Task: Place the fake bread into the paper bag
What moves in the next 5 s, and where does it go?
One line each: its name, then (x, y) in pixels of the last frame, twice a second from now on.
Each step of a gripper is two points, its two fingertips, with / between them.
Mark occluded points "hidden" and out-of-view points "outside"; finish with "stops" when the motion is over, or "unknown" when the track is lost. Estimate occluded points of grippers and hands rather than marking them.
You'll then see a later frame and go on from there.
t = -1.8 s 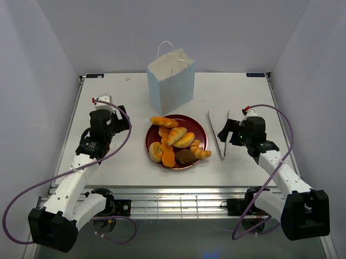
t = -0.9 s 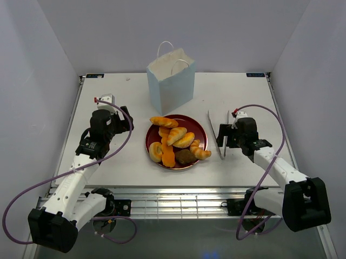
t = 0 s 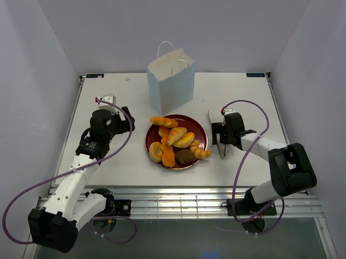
metal tongs: (220, 135) (220, 135) (220, 135) (221, 133) (222, 130) (224, 131) (222, 135) (219, 142) (221, 154) (222, 165) (220, 169)
robot's right gripper: (213, 140)/(229, 138) (212, 137)/(227, 136) (214, 136)/(227, 136) (216, 136)/(227, 136) (217, 132)/(228, 132) (218, 131)/(230, 131) (218, 135)/(228, 134) (212, 145)/(222, 142) (215, 158)/(224, 154) (217, 172)/(225, 168) (216, 172)/(223, 169)

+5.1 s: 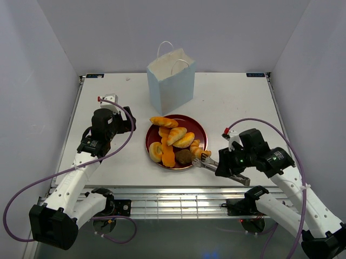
metal tongs: (220, 169) (217, 169) (215, 168) (217, 159) (218, 144) (207, 110) (193, 80) (198, 74) (199, 71) stops
dark brown bread: (185, 157) (185, 157) (184, 157) (184, 148) (180, 130) (166, 92) (153, 63) (163, 59) (169, 63) (169, 76) hidden
robot's right gripper: (215, 173)/(223, 170) (212, 173)/(219, 170) (211, 172)/(215, 171) (213, 161)/(217, 159) (216, 151)/(219, 149) (203, 116)/(206, 115) (188, 83)/(190, 82) (197, 73)/(199, 72) stops

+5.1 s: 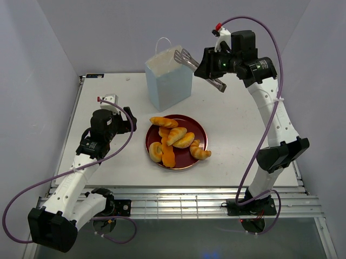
metal tongs: (199, 70) (212, 77) (220, 122) (225, 151) (228, 161) (228, 167) (227, 167) (226, 163) (227, 153) (229, 132) (220, 86)
curved golden croissant: (199, 151) (199, 151) (199, 151) (199, 151) (199, 151) (199, 151) (198, 151) (196, 146) (197, 134) (197, 110) (187, 64)
robot's right gripper: (195, 73)/(201, 72) (207, 76)/(214, 74) (215, 128)/(221, 127) (220, 153)/(226, 151) (223, 164)/(229, 163) (222, 169)/(229, 169) (221, 169)/(228, 169) (218, 168)/(222, 168) (221, 155)/(223, 155) (224, 133)/(226, 133) (217, 84)/(219, 84)

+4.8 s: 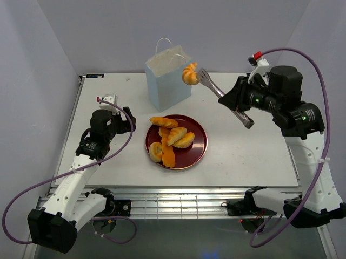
metal tongs: (224, 98) (213, 64) (201, 64) (196, 64) (200, 63) (212, 83) (215, 131) (214, 142) (212, 147) (211, 147) (209, 147)
curved golden croissant: (191, 75) (180, 41) (172, 47) hidden hidden hidden hidden hidden hidden hidden hidden
robot's right gripper: (219, 99)/(222, 99) (208, 66)/(210, 65) (195, 66)/(197, 66) (190, 67)/(197, 67) (192, 66)/(199, 66) (207, 86)/(214, 85) (211, 137)/(218, 135) (209, 151)/(216, 150) (208, 148)/(214, 149) (206, 147)/(213, 148) (204, 149)/(211, 151)

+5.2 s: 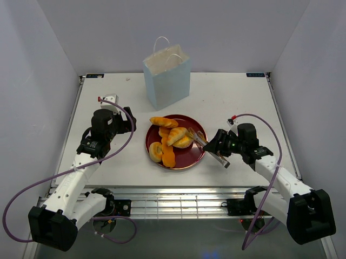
metal tongs: (208, 147) (207, 149) (210, 147) (216, 139) (217, 117) (209, 79) (197, 55) (190, 56) (188, 56) (195, 53) (211, 67)
oval golden bread roll: (184, 140) (183, 141) (184, 139) (190, 130) (189, 106) (179, 68) (167, 44) (163, 48) hidden hidden hidden
robot's right gripper: (203, 148)/(210, 150) (202, 149)/(207, 151) (206, 148)/(209, 149) (212, 140)/(215, 140) (214, 121)/(218, 121) (207, 76)/(210, 76) (193, 55)/(197, 56) (186, 57)/(189, 58) (184, 60)/(189, 62) (190, 57)/(195, 59) (209, 64)/(215, 64)

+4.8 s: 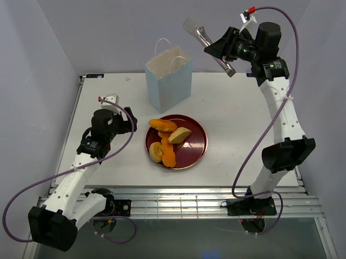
metal tongs: (209, 46) (215, 99) (215, 133) (207, 149) (197, 155) (189, 156) (183, 156) (185, 155) (192, 153) (194, 143) (180, 115)
striped tapered bread roll: (180, 135) (180, 135) (180, 135) (180, 135) (180, 135) (180, 135) (180, 135) (180, 135) (183, 131) (179, 117) (161, 84)
robot's right gripper: (204, 50)/(210, 51) (212, 102)/(218, 101) (210, 141)/(217, 140) (205, 150)/(212, 149) (190, 160)/(197, 157) (182, 159)/(190, 157) (177, 159)/(186, 157) (181, 157)/(184, 156) (190, 154)/(192, 153) (192, 147)/(194, 147) (178, 117)/(180, 116)

